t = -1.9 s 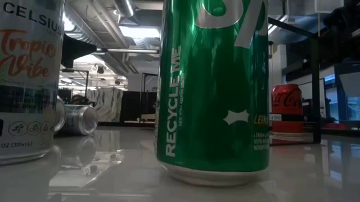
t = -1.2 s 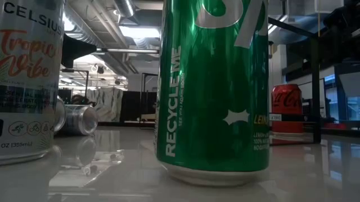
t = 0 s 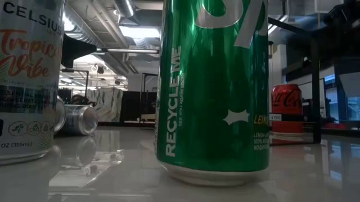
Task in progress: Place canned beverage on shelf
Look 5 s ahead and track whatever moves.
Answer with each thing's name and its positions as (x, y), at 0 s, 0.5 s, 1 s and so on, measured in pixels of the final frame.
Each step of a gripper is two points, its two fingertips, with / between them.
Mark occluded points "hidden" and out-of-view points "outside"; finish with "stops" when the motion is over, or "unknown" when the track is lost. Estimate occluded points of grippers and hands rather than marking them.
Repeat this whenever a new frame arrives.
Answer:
robot's right gripper: (287, 38)/(284, 42) (294, 23)/(279, 43) outside/(283, 17) outside/(276, 14) outside/(269, 6) (243, 38)/(251, 45) (238, 71)/(246, 76) (242, 77)/(250, 81) (249, 90)/(257, 95) (246, 94)/(253, 98) (247, 95)/(252, 98)

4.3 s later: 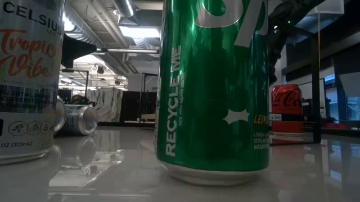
robot's right gripper: (244, 91)/(251, 96) (246, 95)/(253, 99) (245, 95)/(249, 97) (236, 79)/(239, 82) (217, 45)/(219, 51) (202, 59)/(204, 65) (198, 77)/(200, 81) (196, 77)/(199, 81) (193, 76)/(196, 80) (195, 79)/(197, 83) (194, 79)/(197, 83)

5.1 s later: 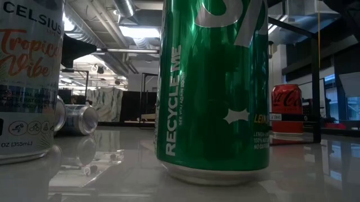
robot's left gripper: (97, 49)/(97, 49) (97, 49)/(97, 49) (97, 49)/(97, 49) (97, 44)/(97, 44) (98, 36)/(96, 30) (105, 27)/(101, 13) (101, 50)/(97, 38) (64, 79)/(52, 70) (57, 92)/(44, 87) (47, 110)/(28, 106) (46, 119)/(28, 116)
robot's right gripper: (194, 79)/(197, 83) (194, 79)/(197, 83) (193, 77)/(196, 83) (199, 73)/(202, 80) (210, 43)/(212, 54) (232, 7)/(227, 23) (240, 10)/(232, 29) outside/(216, 21) (225, 11)/(211, 33) stops

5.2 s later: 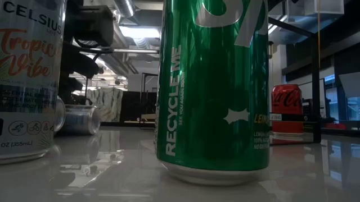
silver and blue slim can: (75, 120) (80, 120) (82, 120) (89, 120) (94, 116) (108, 91) (124, 61) (137, 39) (150, 36) (160, 29) (161, 23)
robot's left gripper: (48, 119)/(32, 117) (54, 119)/(49, 118) (57, 119)/(53, 118) (68, 122)/(64, 122) (65, 130)/(61, 131) (85, 109)/(82, 103) (113, 72)/(114, 54) (124, 57)/(126, 34) (145, 51)/(153, 29) (156, 41)/(165, 20) (158, 36)/(168, 15)
robot's right gripper: (224, 13)/(210, 34) (224, 13)/(210, 34) (224, 13)/(210, 34) (224, 13)/(210, 34) (224, 13)/(210, 34) (224, 13)/(210, 34) outside/(199, 19) outside/(189, 1) (191, 27)/(185, 16) (182, 47)/(178, 25) (178, 49)/(175, 24)

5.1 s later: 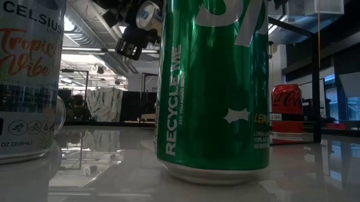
robot's left gripper: (158, 35)/(168, 13) (159, 35)/(169, 14) (160, 39)/(171, 15) (161, 41)/(170, 15) (156, 43)/(165, 19) (152, 39)/(162, 15) (152, 41)/(162, 17) (154, 42)/(162, 14) (155, 42)/(161, 6) (149, 40)/(155, 7) (139, 42)/(140, 14)
robot's right gripper: (178, 48)/(176, 25) (176, 44)/(175, 29) (176, 44)/(174, 29) (177, 47)/(175, 33) (178, 49)/(176, 35) stops

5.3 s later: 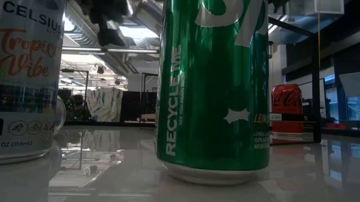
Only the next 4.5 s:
silver and blue slim can: (159, 15) (158, 7) (166, 3) hidden hidden hidden hidden hidden hidden hidden
robot's left gripper: (124, 45)/(123, 24) (116, 33)/(108, 10) (135, 3)/outside outside outside outside outside outside outside outside
robot's right gripper: (172, 43)/(176, 36) (161, 28)/(167, 31) outside/(158, 7) outside outside outside outside outside stops

